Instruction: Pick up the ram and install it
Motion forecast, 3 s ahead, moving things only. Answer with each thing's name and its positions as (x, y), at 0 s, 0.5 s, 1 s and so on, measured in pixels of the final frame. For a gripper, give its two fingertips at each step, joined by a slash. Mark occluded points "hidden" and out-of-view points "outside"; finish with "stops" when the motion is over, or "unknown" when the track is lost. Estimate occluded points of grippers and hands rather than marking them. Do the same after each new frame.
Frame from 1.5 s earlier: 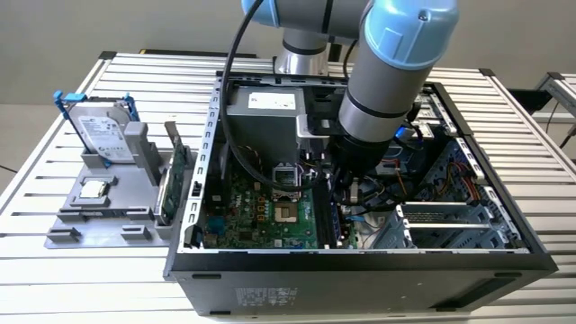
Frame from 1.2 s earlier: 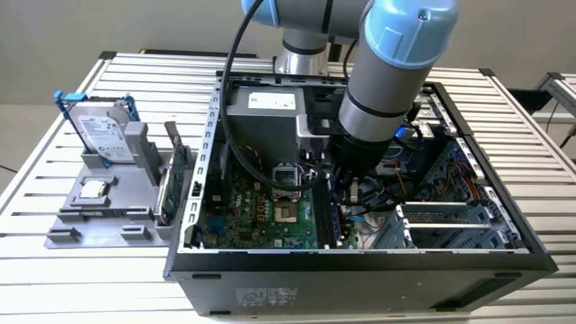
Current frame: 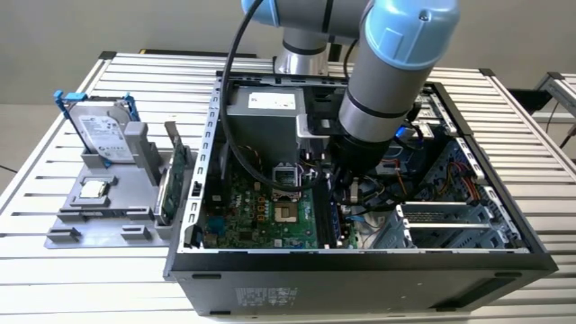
gripper: (335, 199)/(335, 199) (336, 194)/(336, 194) (339, 188)/(339, 188) (340, 183)/(340, 183) (342, 179)/(342, 179) stops

